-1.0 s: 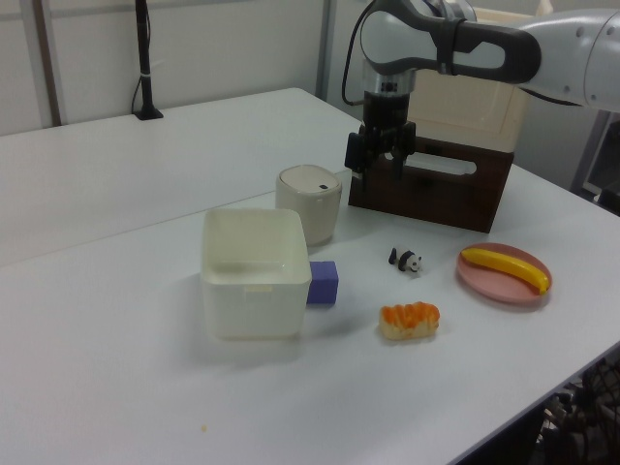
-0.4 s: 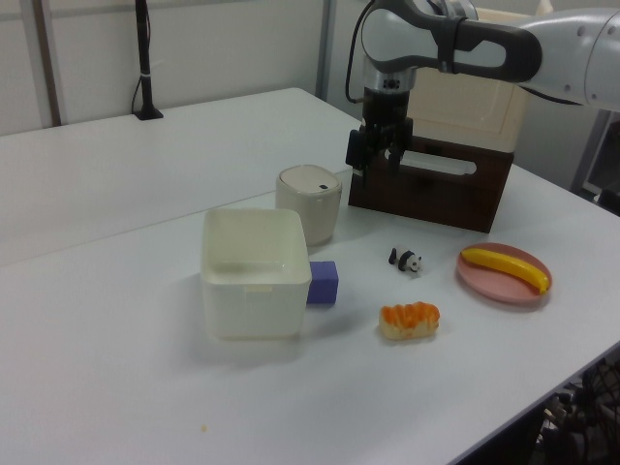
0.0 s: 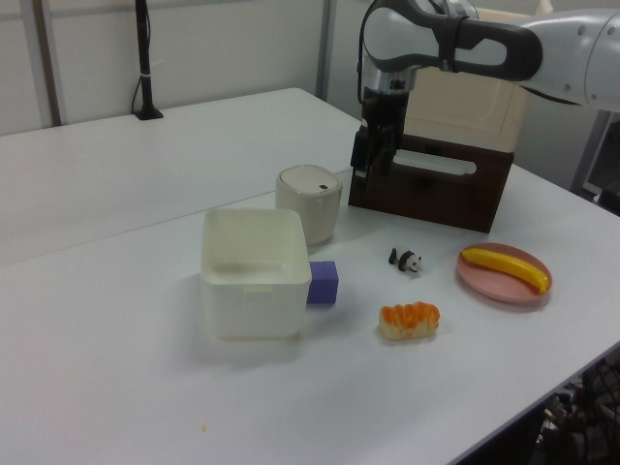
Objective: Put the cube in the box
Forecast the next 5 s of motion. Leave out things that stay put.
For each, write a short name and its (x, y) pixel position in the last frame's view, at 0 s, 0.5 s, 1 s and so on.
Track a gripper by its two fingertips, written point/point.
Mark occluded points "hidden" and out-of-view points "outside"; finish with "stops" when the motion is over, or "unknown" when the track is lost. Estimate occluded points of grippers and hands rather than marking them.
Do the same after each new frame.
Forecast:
purple cube: (321, 282) (321, 282) (321, 282) (321, 282) (322, 280) (367, 232) (335, 200) (261, 270) (237, 258) (230, 264) (231, 264)
gripper: (384, 175)/(363, 189) (367, 200)/(363, 218) (344, 234)/(347, 258) (329, 259)/(335, 284) (322, 269)/(326, 287) (367, 225)/(372, 240) (337, 189)/(340, 204) (278, 205)/(278, 228) (292, 194)/(283, 216) (371, 179)/(344, 192) (394, 174)/(358, 185)

